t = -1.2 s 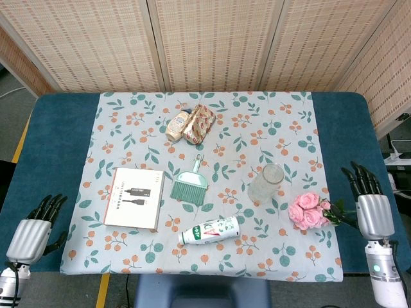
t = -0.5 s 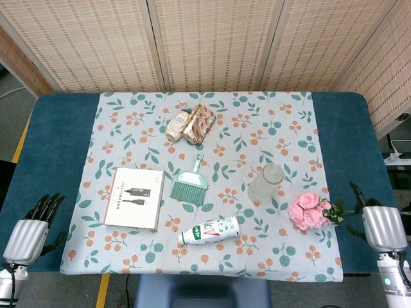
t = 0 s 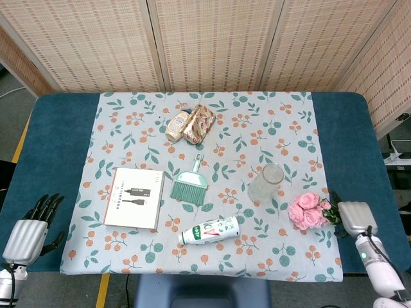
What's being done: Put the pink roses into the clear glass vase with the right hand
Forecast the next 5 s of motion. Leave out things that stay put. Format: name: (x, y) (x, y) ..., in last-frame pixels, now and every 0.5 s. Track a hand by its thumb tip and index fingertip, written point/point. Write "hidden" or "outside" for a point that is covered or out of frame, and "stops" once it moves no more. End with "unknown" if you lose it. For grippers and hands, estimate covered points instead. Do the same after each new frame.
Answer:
pink rose bouquet: (315, 211) (311, 216) (320, 216) (326, 214) (315, 205) (309, 186) (304, 174) (295, 171) (289, 165) (287, 158) (283, 159)
right robot hand: (335, 234)/(331, 191) (319, 223)/(315, 200) (332, 221)/(325, 197) (340, 217)/(328, 192) (332, 206)/(311, 179) (322, 192)/(303, 164) (316, 181)/(299, 157) (308, 177)/(292, 154) (301, 174)/(287, 151) (296, 171)/(284, 147) (293, 175)/(284, 142)

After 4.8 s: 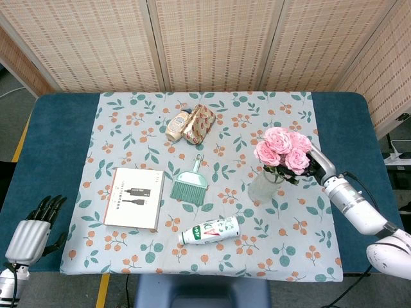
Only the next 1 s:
pink rose bouquet: (283, 155) (283, 164) (286, 167)
right robot hand: (293, 172)/(283, 147) (292, 180)/(286, 134) (314, 201)/(317, 158)

